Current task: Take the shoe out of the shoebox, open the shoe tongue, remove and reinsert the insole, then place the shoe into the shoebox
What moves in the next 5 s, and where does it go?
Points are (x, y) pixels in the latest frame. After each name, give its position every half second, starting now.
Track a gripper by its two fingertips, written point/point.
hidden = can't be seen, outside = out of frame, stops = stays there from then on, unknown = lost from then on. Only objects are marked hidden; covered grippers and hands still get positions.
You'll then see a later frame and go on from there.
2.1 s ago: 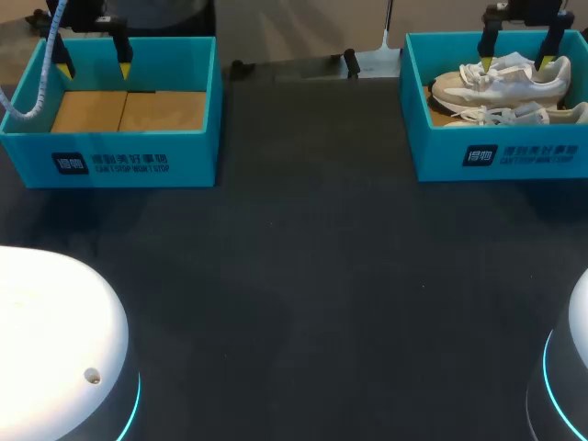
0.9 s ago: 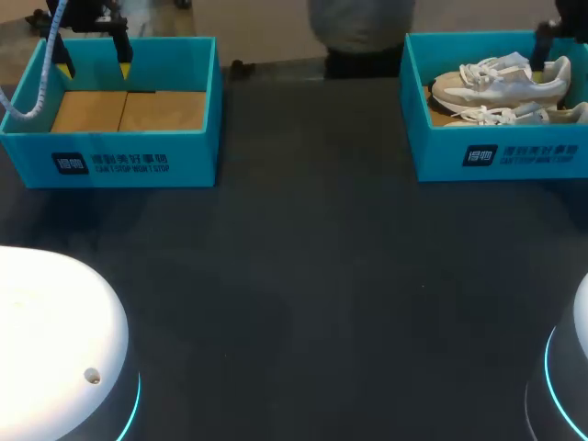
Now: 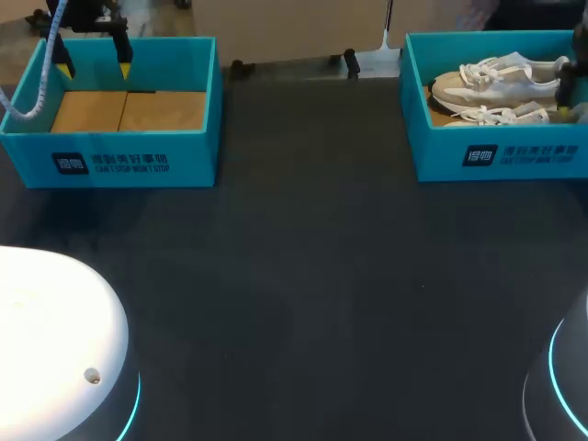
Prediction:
white sneaker: (520, 131) (520, 131) (520, 131) (520, 127) (520, 116) (520, 99) (523, 74) (527, 57) (526, 52) (490, 71) (440, 120)
robot's right gripper: (565, 116)/outside (572, 123)/outside (569, 133)/outside (576, 138)/(586, 137) (586, 123)/outside outside outside outside outside (581, 61)/outside (538, 105)/(547, 103)

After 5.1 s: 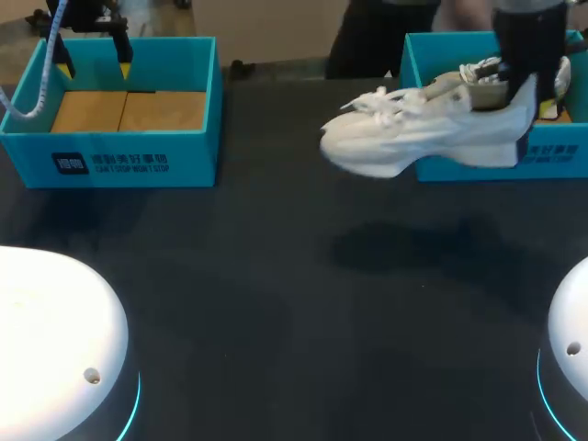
white sneaker: (429, 131) (403, 148) (377, 165) (356, 185) (345, 210) (344, 231) (343, 256) (344, 271) stops
robot's right gripper: (527, 118)/(536, 116) (509, 131)/(518, 128) (492, 141)/(501, 138) (451, 179)/(460, 177) (443, 197)/(451, 195) (432, 209)/(441, 207) (432, 242)/(440, 240) (428, 264)/(436, 262) (410, 264)/(442, 257) (400, 246)/(447, 224) (403, 245)/(441, 213)

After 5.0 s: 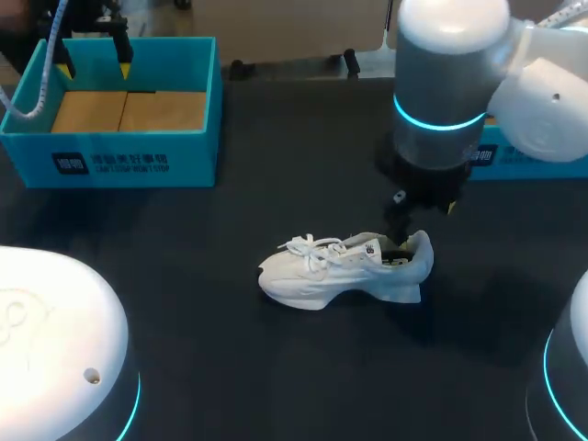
robot's right gripper: (403, 245)/(441, 213) (416, 252)/(437, 211) (435, 255)/(438, 209) (430, 251)/(430, 204) (458, 256)/(452, 210) (472, 255)/(464, 211) (475, 258)/(467, 216) (475, 260)/(468, 218) (455, 277)/(448, 235) (436, 278)/(431, 241) (421, 289)/(420, 251)

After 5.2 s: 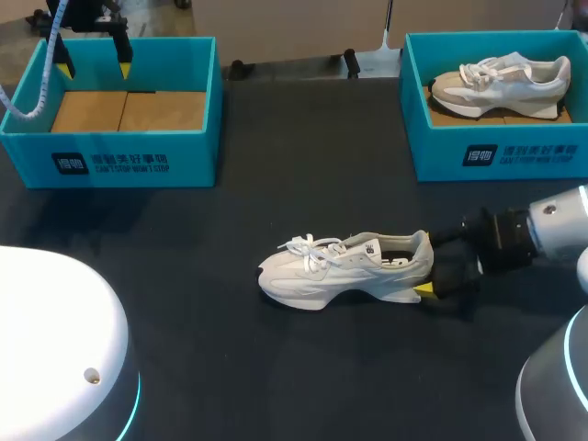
robot's left gripper: (76, 76)/(123, 75) (76, 76)/(123, 75) (76, 76)/(123, 75) (76, 76)/(123, 75) (87, 82)/(135, 77) (129, 118)/(178, 112) (139, 129)/(189, 123) (163, 150)/(214, 146) (203, 176)/(255, 170) (219, 187)/(272, 183) (280, 217)/(333, 213)
robot's right gripper: (416, 291)/(414, 253) (400, 287)/(400, 249) (395, 292)/(394, 258) stops

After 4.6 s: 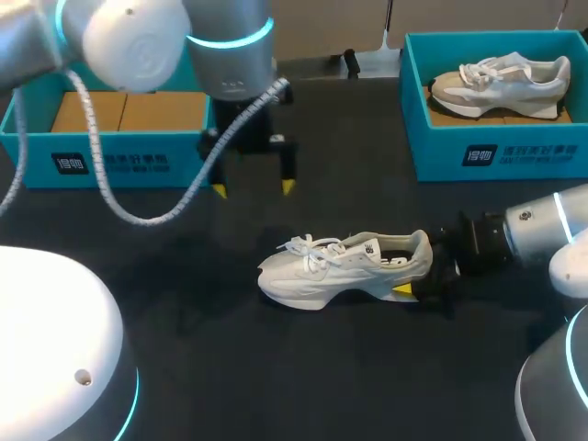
robot's left gripper: (230, 193)/(283, 189) (286, 218)/(340, 215) (310, 225)/(364, 226) (318, 232)/(371, 235) (336, 238)/(385, 242) (341, 243)/(387, 249) (329, 252)/(372, 262) (329, 250)/(351, 255) (330, 244)/(332, 244) (309, 256)/(311, 256) (290, 267)/(292, 267)

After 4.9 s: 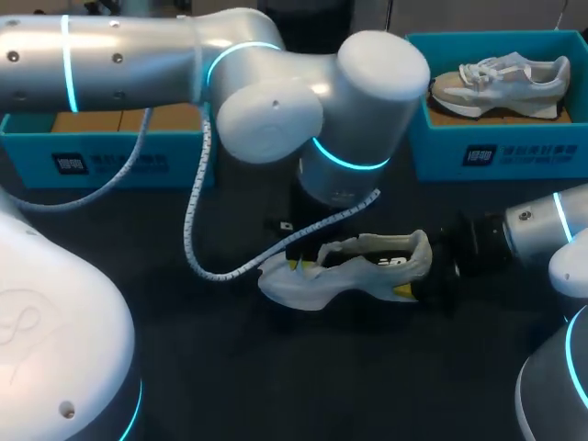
robot's left gripper: (294, 265)/(296, 265) (255, 272)/(274, 273) (244, 275)/(274, 276) (243, 264)/(290, 266) (248, 241)/(298, 252) (269, 203)/(311, 229) (315, 163)/(340, 199) (359, 187)/(361, 205) (377, 208)/(377, 209) (378, 207)/(378, 208) (380, 215)/(380, 215)

